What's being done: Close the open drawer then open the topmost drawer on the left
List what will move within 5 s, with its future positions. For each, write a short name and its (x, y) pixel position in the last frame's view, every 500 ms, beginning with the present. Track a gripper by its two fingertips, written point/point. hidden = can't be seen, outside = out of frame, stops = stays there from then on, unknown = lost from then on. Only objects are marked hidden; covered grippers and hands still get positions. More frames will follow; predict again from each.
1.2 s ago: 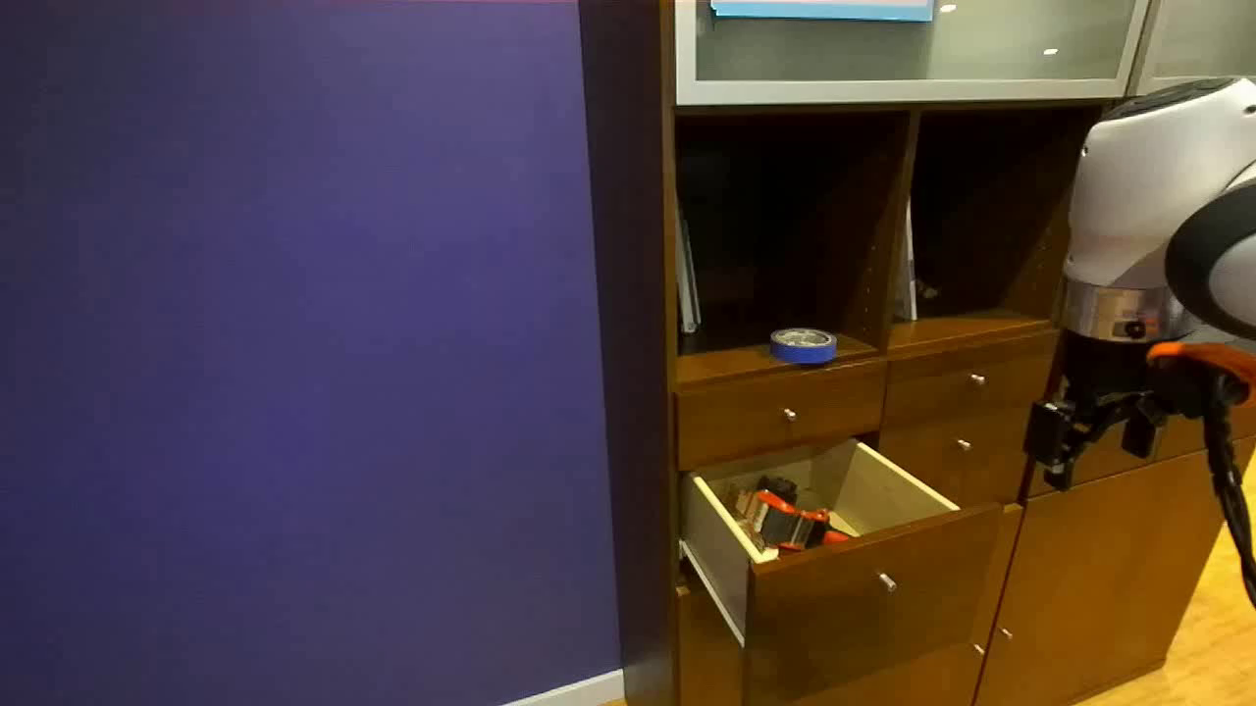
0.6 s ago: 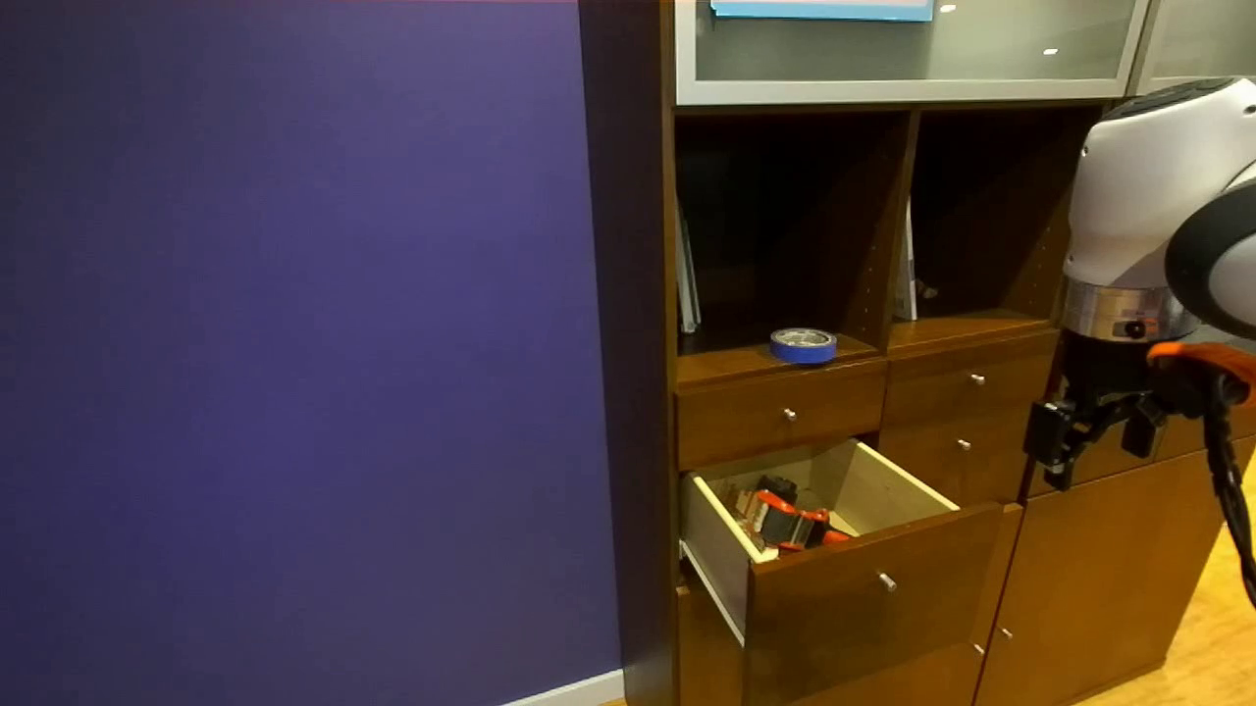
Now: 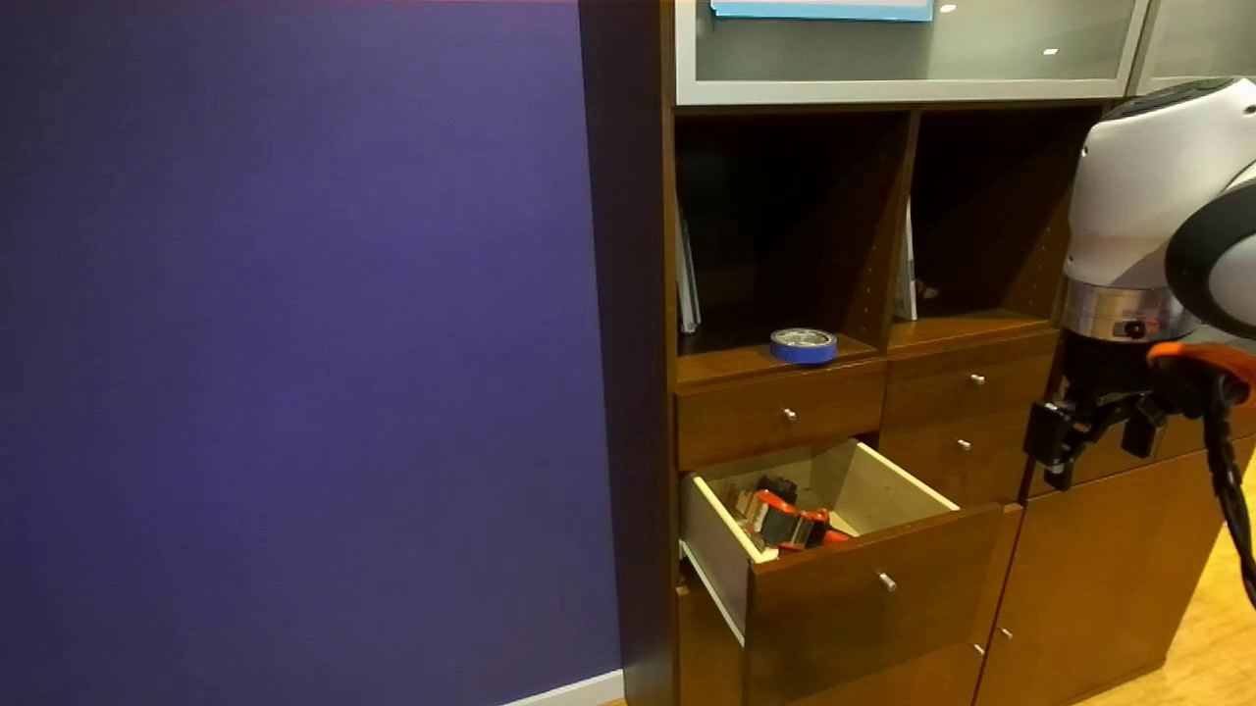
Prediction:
deep wooden drawer: (838, 561) (838, 561) (838, 561) (838, 561) (834, 557) (816, 540) (795, 522) (781, 510) (771, 502) stops
gripper: (1131, 450)/(1058, 480) (1112, 474)/(1042, 502) (1042, 516)/(992, 536) (984, 549)/(965, 555) (946, 550)/(945, 550) (918, 532)/(918, 532) (877, 500)/(876, 500) (848, 481)/(847, 481) (838, 473)/(838, 473) (859, 472)/(848, 476) (884, 398)/(845, 409)

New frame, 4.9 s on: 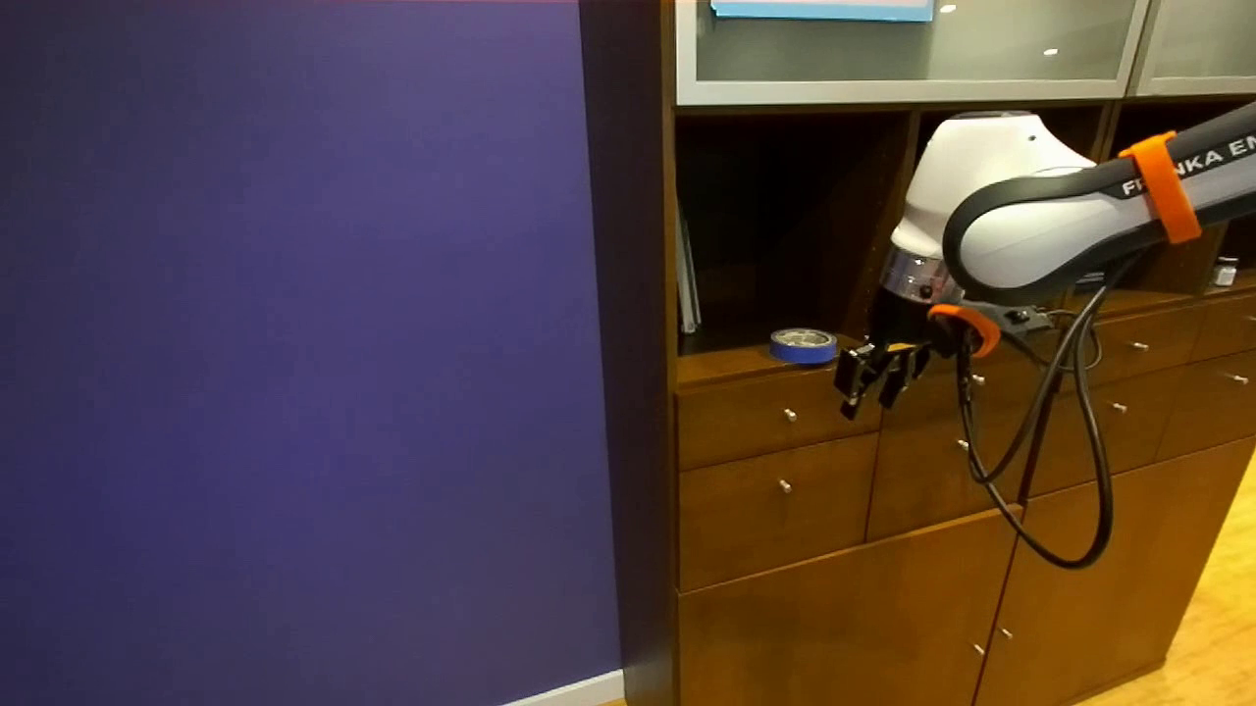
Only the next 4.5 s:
shallow wooden drawer: (775, 408) (775, 408) (775, 408) (775, 408) (775, 408) (781, 412) (807, 433) (832, 453) stops
gripper: (885, 404)/(849, 413) (864, 401)/(813, 411) (825, 412)/(796, 418) (812, 410)/(780, 417) (802, 417)/(779, 421) (798, 420)/(790, 422) (837, 446)/(829, 448) (912, 495)/(892, 500) (1035, 478)/(984, 499) (1087, 331)/(1032, 350)

